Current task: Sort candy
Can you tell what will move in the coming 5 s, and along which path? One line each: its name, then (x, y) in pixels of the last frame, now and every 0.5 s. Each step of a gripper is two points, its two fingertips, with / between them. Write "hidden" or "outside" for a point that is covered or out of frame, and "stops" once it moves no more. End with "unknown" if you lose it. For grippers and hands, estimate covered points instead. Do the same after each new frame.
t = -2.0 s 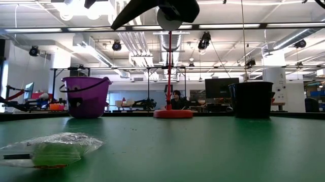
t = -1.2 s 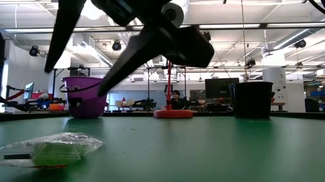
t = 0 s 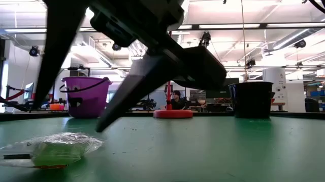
green Ring Pop gummy in clear wrapper: (52, 150) (54, 149) (56, 150) (55, 133) hidden hidden hidden hidden hidden hidden hidden
robot's right gripper: (54, 102)/(103, 123) (66, 128)/(113, 144) (79, 148)/(116, 160) (90, 161)/(92, 162) (21, 38)/(21, 38) outside outside outside outside outside outside

